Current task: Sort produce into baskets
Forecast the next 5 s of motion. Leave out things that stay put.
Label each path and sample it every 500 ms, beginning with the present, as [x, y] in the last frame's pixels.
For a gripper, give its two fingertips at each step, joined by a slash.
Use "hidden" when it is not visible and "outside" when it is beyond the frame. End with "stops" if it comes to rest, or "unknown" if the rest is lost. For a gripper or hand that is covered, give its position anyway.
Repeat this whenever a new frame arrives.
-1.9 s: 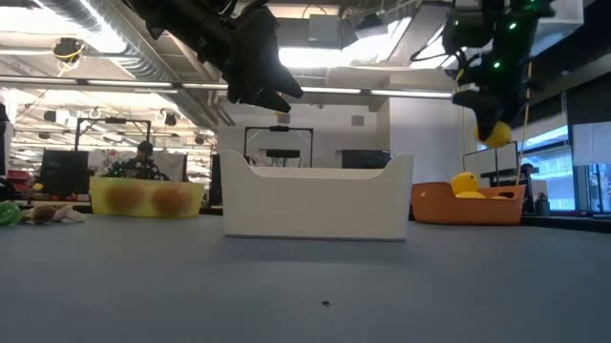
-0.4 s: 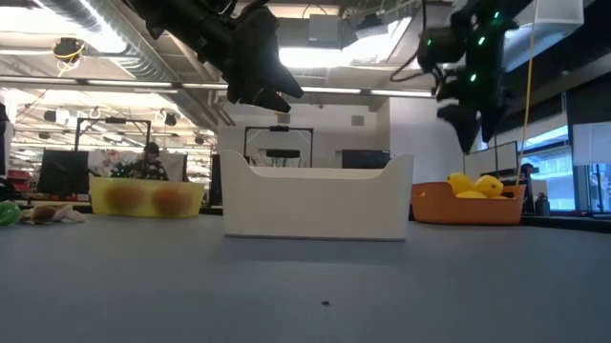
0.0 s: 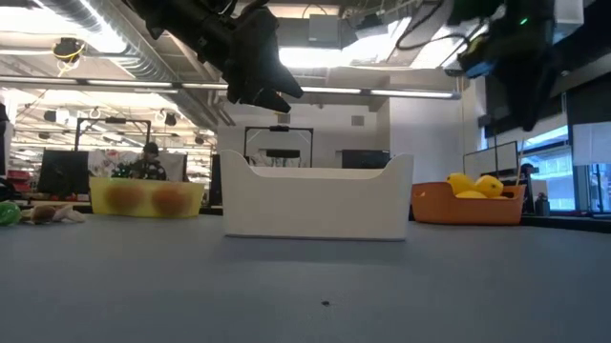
small yellow lemon: hidden hidden hidden hidden hidden hidden hidden [573, 135] [482, 129] [442, 140] [433, 161]
robot's right gripper: [516, 127]/[528, 131] outside outside outside outside outside outside [568, 136]/[565, 133] [477, 135]/[486, 129] [437, 140]/[449, 136] [428, 164]/[440, 161]

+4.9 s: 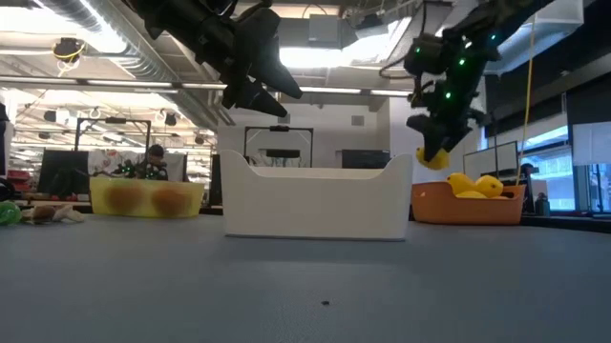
small yellow lemon: [432, 157] [435, 178] [430, 179] stops
robot's left gripper: [287, 113]/[300, 95] [287, 113]/[300, 95] [287, 113]/[300, 95] [288, 111]/[300, 94] [274, 117]/[282, 96] [176, 105]/[170, 68] [21, 115]/outside outside outside outside outside
robot's right gripper: [429, 158]/[441, 155] [430, 180]/[441, 175] [425, 184]/[443, 175] [419, 154]/[437, 146] [394, 118]/[405, 124] [378, 80]/[383, 95] [384, 69]/[382, 92] [382, 66]/[383, 92] [383, 66]/[384, 93] [384, 72]/[386, 96] [384, 72]/[386, 96]

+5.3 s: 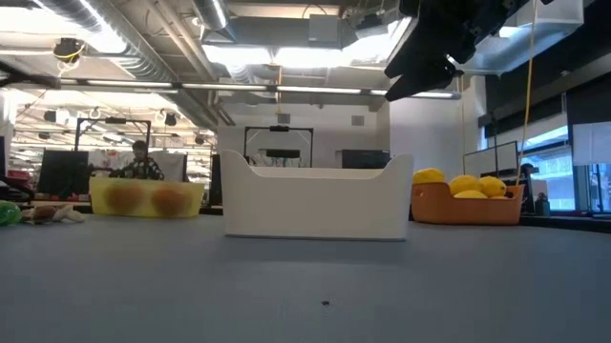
large yellow lemon: hidden hidden [57, 77] [177, 23] [252, 5] [278, 5] [304, 5] [307, 6] [311, 7] [315, 9] [372, 31]
robot's left gripper: outside outside [40, 103]/[2, 73] [210, 22]/outside outside outside [305, 3]/outside [305, 1]/outside outside [306, 6]/outside [250, 9]/outside
robot's right gripper: [387, 76]/[389, 99] [388, 77]/[389, 100] [376, 61]/[377, 86] [339, 39]/[341, 69] [299, 3]/[300, 43] outside/[291, 21] outside/[291, 16] outside/[299, 19] outside/[304, 19] [301, 1]/[307, 28] [360, 39]/[370, 51]

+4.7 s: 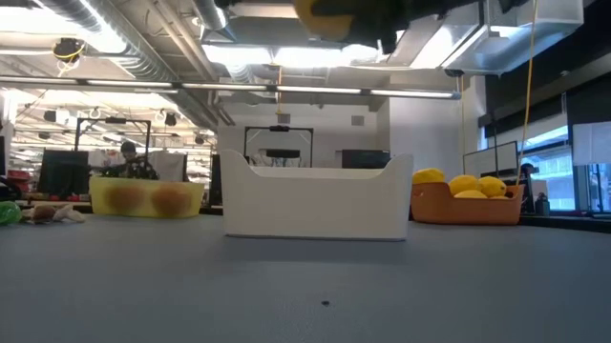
large yellow lemon: [327, 11] [403, 45] [450, 112] [466, 149] [485, 168] [492, 178] stops
robot's left gripper: outside [236, 36]/outside [240, 60]/[243, 30] [240, 62]/[243, 33] [240, 63]/[243, 34] [240, 63]/[243, 35] [240, 63]/[242, 35] [243, 62]/[246, 35] stops
robot's right gripper: [313, 12]/[321, 35] [396, 68]/[407, 70] [449, 130]/[465, 125] [466, 163]/[484, 157] [492, 184]/[511, 174] [496, 191]/[517, 175] [495, 191]/[516, 174] [496, 189]/[516, 172] [500, 187]/[520, 169] [497, 184]/[516, 165] [497, 183]/[515, 164]

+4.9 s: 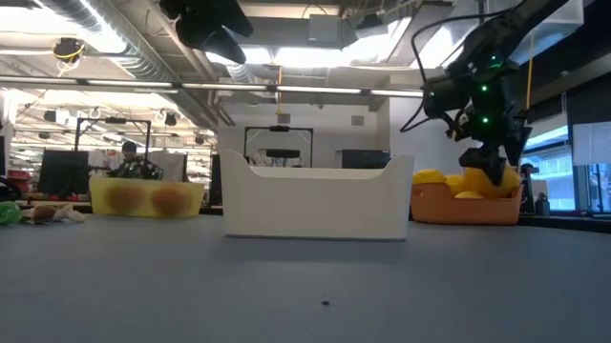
robot's left gripper: [246, 60]/[249, 32] [249, 57]/[251, 29] [244, 59]/[248, 29] [123, 91]/[97, 41] outside outside outside outside outside [94, 46]/[77, 9] outside
robot's right gripper: [497, 183]/[514, 164] [488, 166]/[505, 149] [441, 129]/[457, 128] [420, 93]/[429, 104] [421, 93]/[430, 103] [419, 93]/[430, 102] [418, 93]/[429, 101] [423, 95]/[433, 104] [421, 93]/[430, 103] [421, 92]/[429, 102] [375, 51]/[379, 75]

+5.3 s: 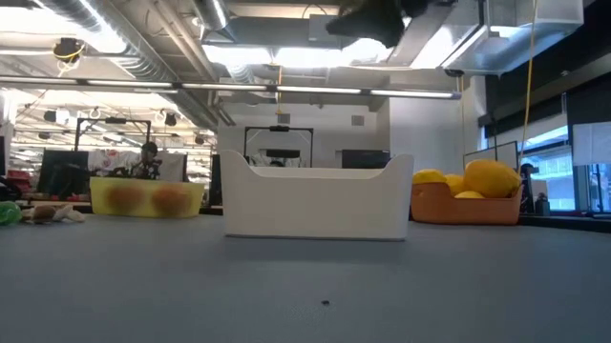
orange-yellow citrus fruit: hidden hidden hidden hidden [395, 49] [426, 103] [456, 158] [453, 171] [455, 178] stops
robot's left gripper: outside outside outside outside [262, 33]/outside [252, 46]/[259, 9] [253, 46]/[259, 9] [253, 46]/[259, 10] [253, 46]/[259, 10] [253, 46]/[259, 10] [226, 73]/[232, 45]
robot's right gripper: outside/[331, 34] outside/[309, 1] outside outside/[316, 3] [387, 59]/[395, 67] [440, 124]/[454, 122] [452, 166]/[470, 163] [448, 177]/[470, 172] [448, 177]/[472, 171] [443, 152]/[467, 152] [424, 122]/[440, 126]

